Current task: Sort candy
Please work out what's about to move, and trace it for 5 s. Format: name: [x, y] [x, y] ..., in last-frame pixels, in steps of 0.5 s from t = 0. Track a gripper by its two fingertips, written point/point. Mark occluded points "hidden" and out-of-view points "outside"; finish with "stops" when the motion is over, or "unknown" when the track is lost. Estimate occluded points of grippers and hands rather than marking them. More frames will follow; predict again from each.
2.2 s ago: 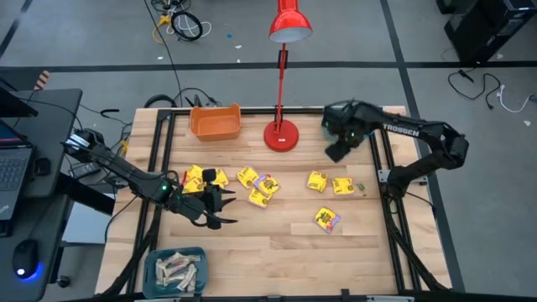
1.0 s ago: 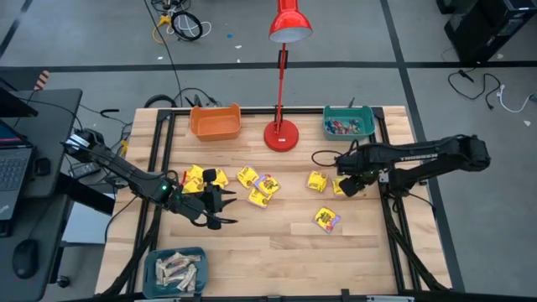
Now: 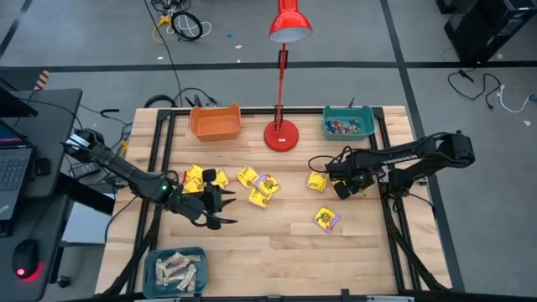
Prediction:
robot's right gripper: [356, 190]/[362, 187] [358, 189]/[363, 186] [358, 189]/[361, 188] [358, 188]/[360, 187] [349, 171]/[350, 170] [326, 140]/[327, 140] [338, 117]/[339, 117] [341, 122]/[342, 122] stops

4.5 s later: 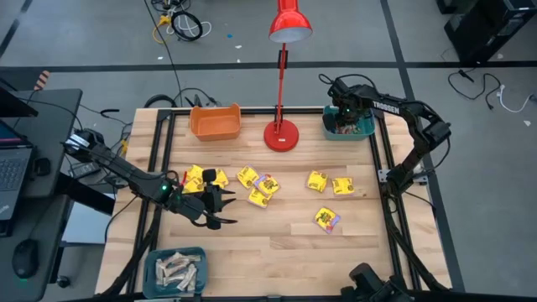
robot's left gripper: [235, 193]/[235, 198] [235, 193]/[235, 198] [235, 193]/[236, 198] [237, 199]/[237, 204] [232, 196]/[232, 201] [217, 193]/[219, 198] [219, 186]/[221, 191] [223, 186]/[225, 191] [226, 183]/[227, 188] [234, 188]/[235, 192] [256, 196]/[256, 201]
robot's right gripper: [340, 125]/[345, 124] [339, 125]/[346, 123] [337, 126]/[347, 124] [328, 110]/[336, 105] [299, 146]/[302, 137] [277, 172]/[278, 162] [259, 179]/[261, 170] [269, 191]/[272, 183] [264, 196]/[267, 188] [266, 193]/[269, 186] [268, 188]/[268, 187]

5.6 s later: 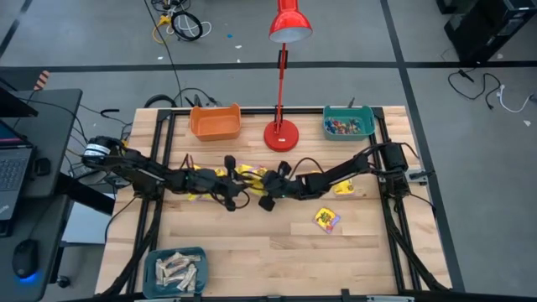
yellow candy packet: [251, 178] [243, 174] [242, 176] [242, 177] [242, 177] [243, 177] [243, 176] [245, 175] [249, 168] [235, 146] [209, 122]
robot's left gripper: [254, 180]/[254, 184] [252, 177]/[253, 182] [252, 179]/[253, 183] [251, 183]/[251, 188] [250, 180]/[251, 186] [252, 178]/[253, 186] [253, 180]/[253, 186] [253, 181]/[253, 181] [249, 171]/[249, 171] [230, 140]/[230, 140] [198, 119]/[198, 119]
robot's right gripper: [260, 181]/[260, 181] [253, 174]/[253, 174] [256, 174]/[256, 174] [263, 183]/[263, 183] [261, 184]/[261, 184] [260, 184]/[260, 184] [259, 183]/[259, 183] [259, 183]/[259, 183] [270, 169]/[271, 166] [279, 165]/[280, 162] [280, 169]/[281, 166]

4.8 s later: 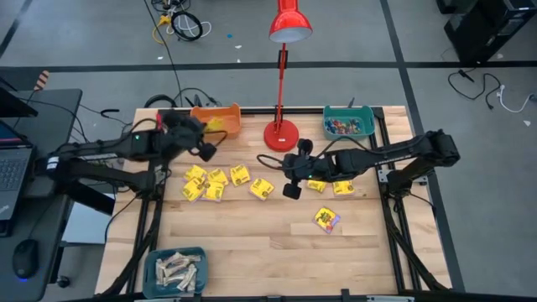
yellow candy packet: [213, 125] [202, 118] [199, 120] [198, 122] hidden hidden hidden [196, 123] stops
robot's left gripper: [208, 125]/[208, 125] [195, 117]/[195, 117] [194, 117]/[194, 117] [196, 117]/[196, 117] [194, 116]/[197, 118] [203, 116]/[207, 119] [207, 120]/[211, 124] [208, 128]/[211, 132] [211, 132]/[213, 137] [211, 138]/[213, 143] [224, 167]/[224, 172]
robot's right gripper: [279, 168]/[280, 165] [284, 169]/[285, 167] [287, 169]/[288, 167] [287, 170]/[288, 168] [286, 170]/[286, 168] [277, 180]/[278, 176] [262, 199]/[263, 191] [261, 197]/[263, 189] [265, 195]/[267, 188] [266, 192]/[266, 191] [257, 193]/[257, 193]

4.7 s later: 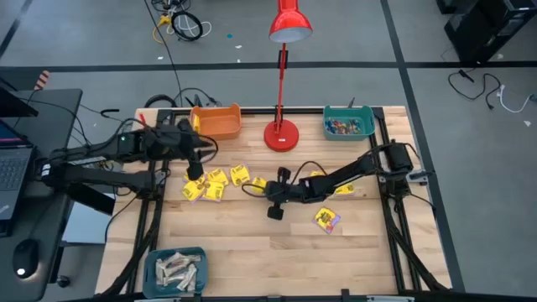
yellow candy packet: [259, 185] [246, 194] [245, 191] [245, 190] [245, 190] [245, 190] [229, 167] [214, 143] [206, 128] [208, 127] [210, 126]
robot's left gripper: [213, 144]/[215, 149] [229, 176]/[228, 182] [232, 182]/[231, 188] [240, 183]/[238, 190] [241, 183]/[239, 191] [240, 187]/[240, 188] [233, 188]/[233, 188] [212, 144]/[212, 144] [201, 130]/[201, 130] [207, 126]/[207, 126] [206, 125]/[206, 125]
robot's right gripper: [264, 191]/[264, 191] [252, 197]/[252, 197] [251, 193]/[251, 193] [252, 193]/[252, 193] [252, 191]/[252, 191] [252, 191]/[252, 191] [256, 191]/[255, 189] [258, 199]/[258, 199] [261, 208]/[261, 208] [264, 205]/[264, 205] [272, 203]/[272, 203]

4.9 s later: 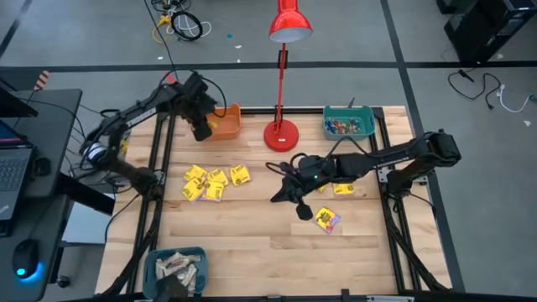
robot's left gripper: [206, 123]/[206, 123] [205, 126]/[205, 126] [205, 124]/[207, 127] [206, 119]/[208, 123] [210, 129]/[211, 134] [215, 160]/[216, 166] [213, 176]/[215, 182] [215, 183]/[217, 188] stops
robot's right gripper: [272, 202]/[272, 202] [272, 203]/[272, 203] [272, 203]/[272, 203] [271, 196]/[271, 196] [265, 185]/[265, 185] [263, 178]/[263, 178] [262, 172]/[262, 172] [286, 200]/[286, 200] [331, 206]/[331, 205] [331, 212]/[331, 206] [329, 214]/[329, 207]

